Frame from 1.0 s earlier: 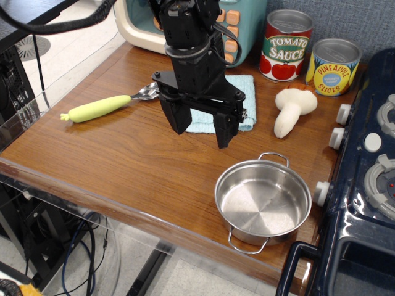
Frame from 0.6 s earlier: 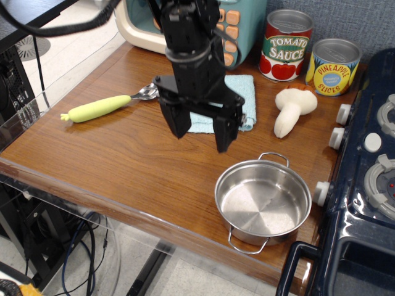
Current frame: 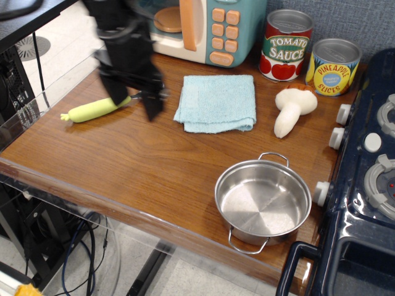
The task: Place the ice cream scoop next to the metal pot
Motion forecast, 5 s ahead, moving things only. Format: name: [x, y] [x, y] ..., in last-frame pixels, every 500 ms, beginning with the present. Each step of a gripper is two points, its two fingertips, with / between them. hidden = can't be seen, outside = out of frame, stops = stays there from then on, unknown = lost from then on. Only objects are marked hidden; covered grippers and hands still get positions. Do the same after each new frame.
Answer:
ice cream scoop with green handle: [111, 104] [111, 104] [111, 104] [111, 104] [109, 104] [112, 111] [128, 106] [149, 135] [155, 162] [157, 171] [159, 172]
black robot gripper: [118, 104]/[152, 119] [86, 93]/[116, 111] [80, 91]/[108, 110] [91, 99]/[112, 115] [99, 105]/[113, 114] [103, 114]/[119, 120] [115, 111]/[139, 112] [141, 146]/[164, 138] [144, 173]/[165, 162] [152, 184]/[171, 174] [152, 186]/[175, 176]

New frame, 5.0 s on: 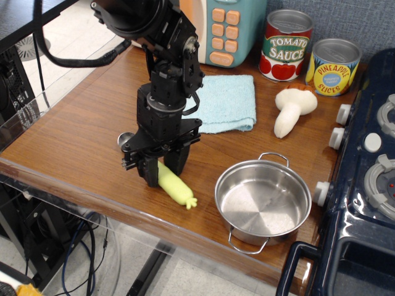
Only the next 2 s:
black robot gripper: [152, 186]/[175, 176] [144, 177]/[182, 161] [142, 167]/[186, 150] [143, 159]/[188, 141] [143, 159]/[188, 141]

